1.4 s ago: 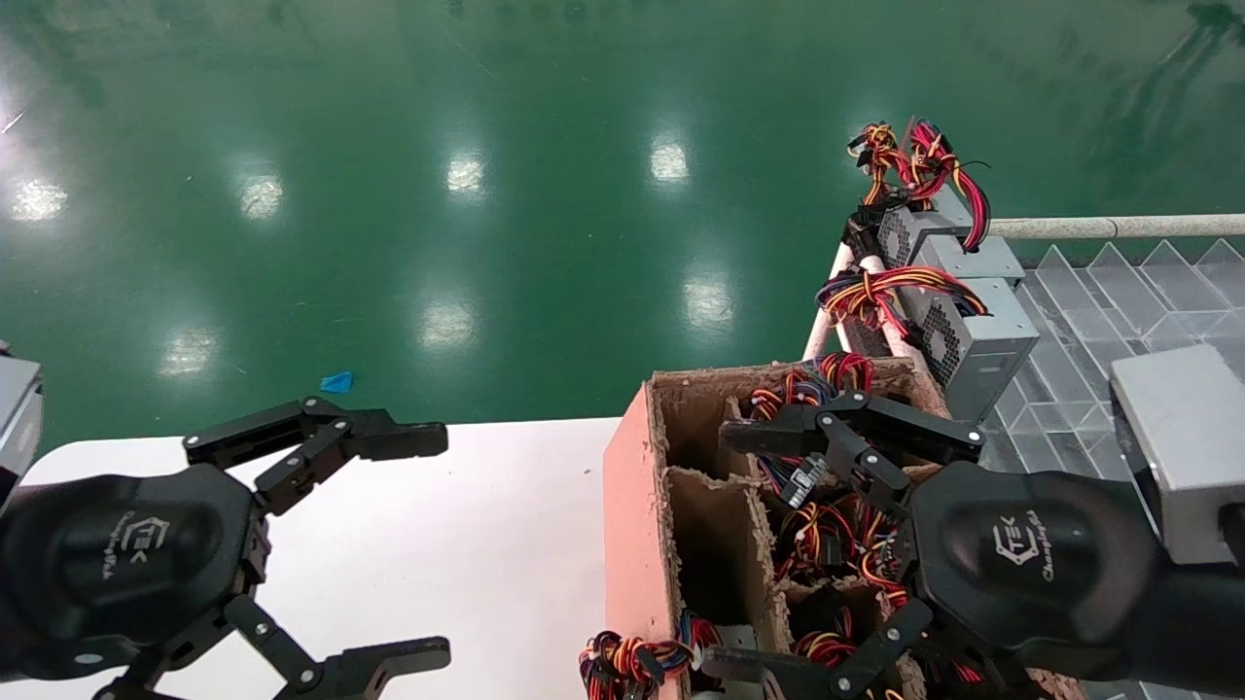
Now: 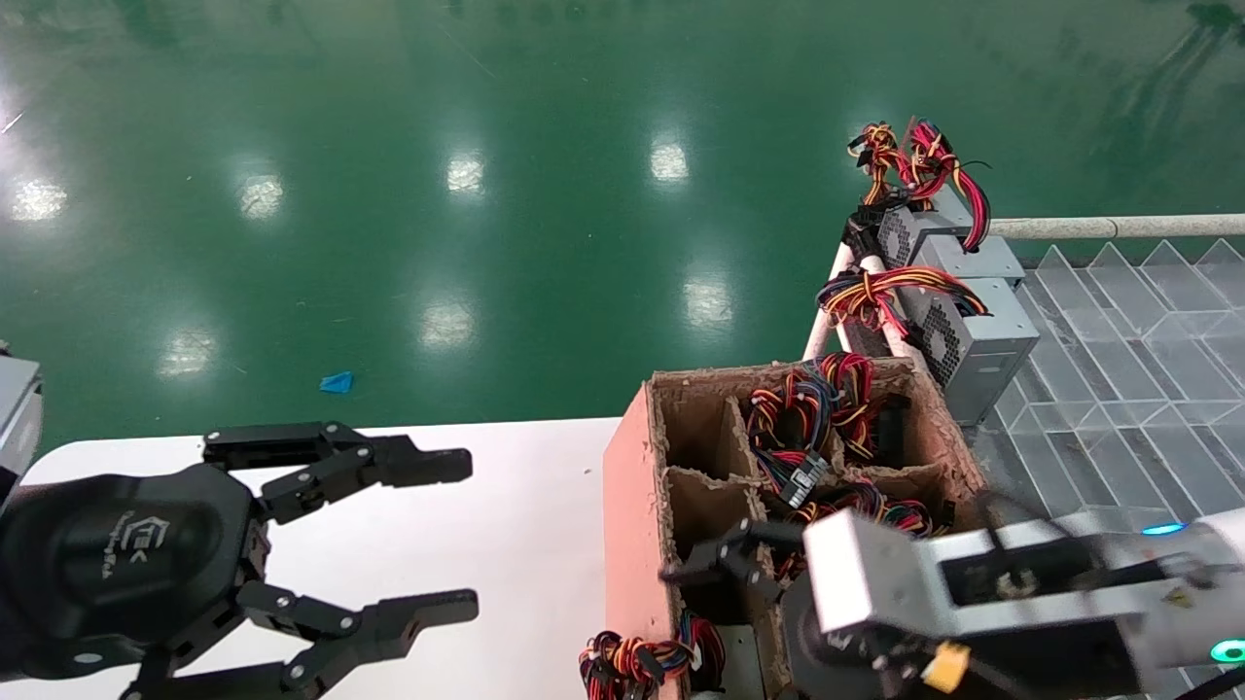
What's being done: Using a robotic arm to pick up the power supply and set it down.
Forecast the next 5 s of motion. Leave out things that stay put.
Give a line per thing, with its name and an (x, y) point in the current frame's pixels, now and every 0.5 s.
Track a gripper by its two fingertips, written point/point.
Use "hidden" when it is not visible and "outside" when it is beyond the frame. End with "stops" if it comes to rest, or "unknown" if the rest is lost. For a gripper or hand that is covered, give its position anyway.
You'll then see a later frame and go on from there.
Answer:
grey power supply with coloured cables: (710, 671) (712, 672) (713, 672) (712, 673) (710, 665) (720, 602) (728, 480) (737, 340) (846, 304) (1021, 337) (1118, 381)
robot's left gripper: (467, 615)/(464, 466) (482, 566)/(480, 503) (485, 540)/(484, 526) stops
robot's right gripper: outside/(681, 602) outside/(670, 619) outside/(679, 640) (682, 691)/(679, 664) (686, 658)/(684, 646) (705, 549)/(702, 538) (736, 321)/(733, 309) (826, 115)/(824, 101) (1067, 16)/(1068, 1) outside outside

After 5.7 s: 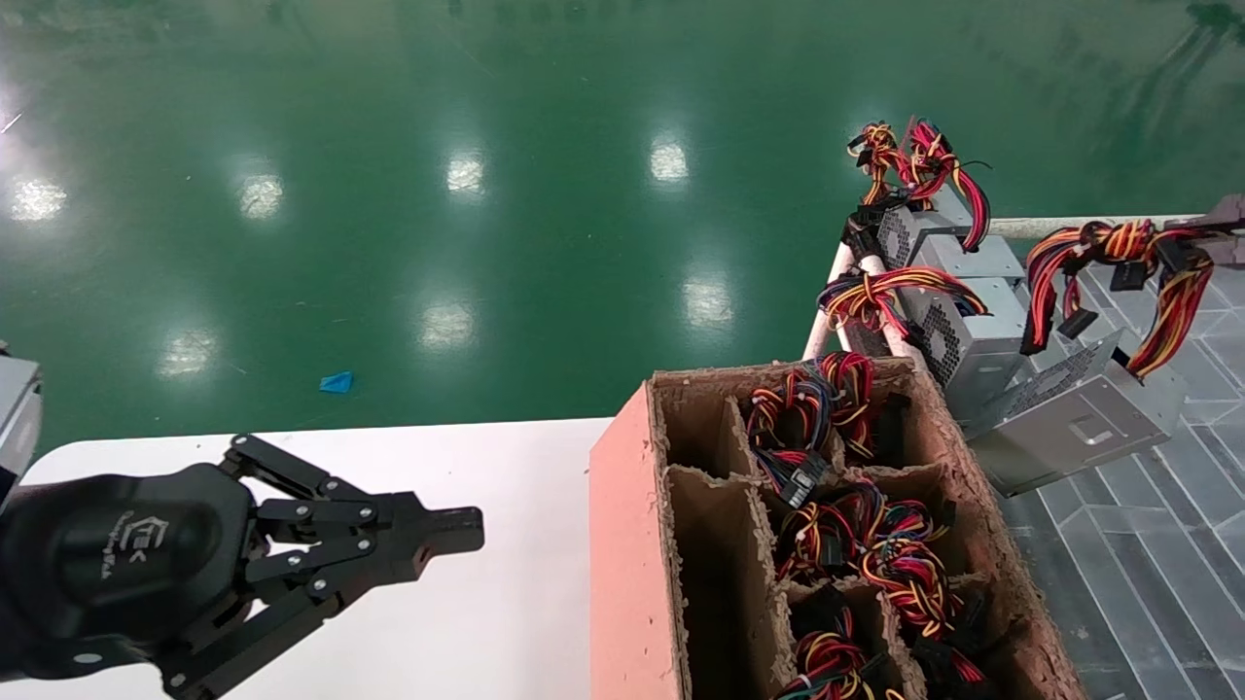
grey power supply with coloured cables: (1080, 399) (1076, 399) (1065, 395) (1029, 378) (1026, 375) (1022, 382) (1018, 389) stops
robot's right gripper: outside outside (1210, 240)/(1211, 231) (1141, 210)/(1143, 202) (1130, 219)/(1132, 212) (1079, 238)/(1081, 231) (1037, 225)/(1039, 218) (1015, 190)/(1023, 166) (914, 238)/(935, 172) (816, 348)/(840, 248) (759, 455)/(779, 332)

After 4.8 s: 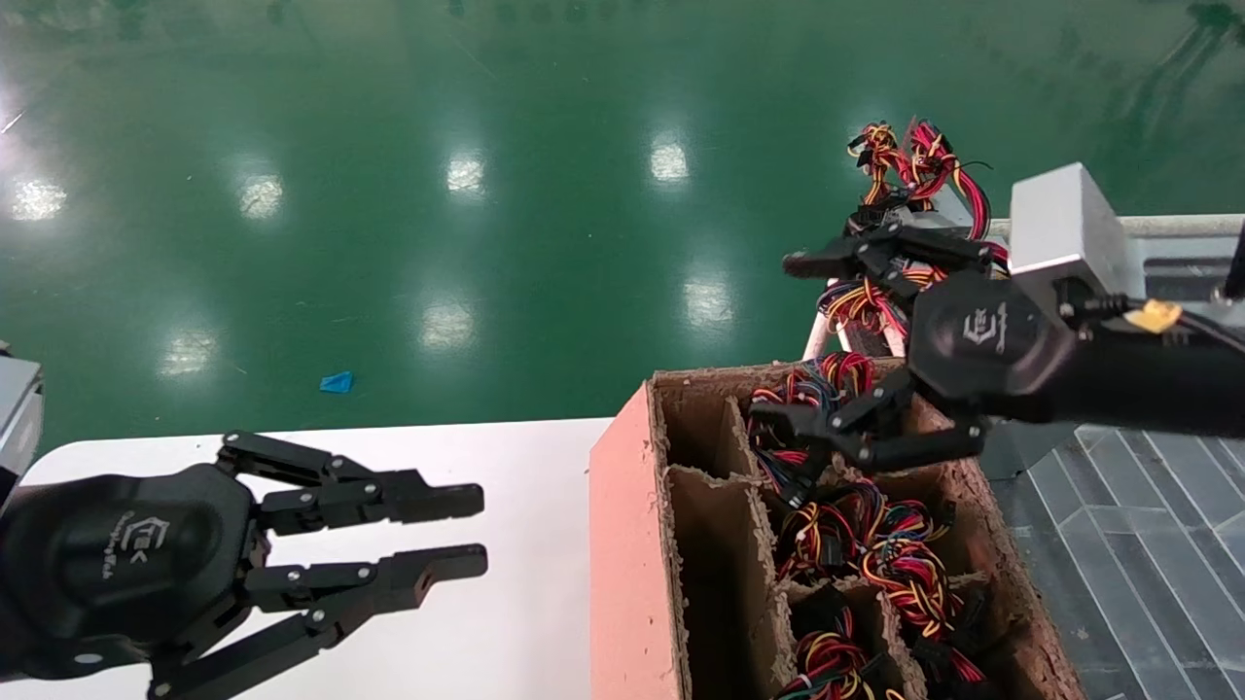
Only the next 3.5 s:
robot's left gripper: (484, 550)/(483, 517) (476, 592)/(473, 483) (454, 638)/(453, 452) (444, 655)/(444, 443) stops
robot's right gripper: (777, 411)/(799, 297) (742, 529)/(757, 388) (745, 662)/(749, 479) (746, 671)/(749, 484) (745, 662)/(748, 479) stops

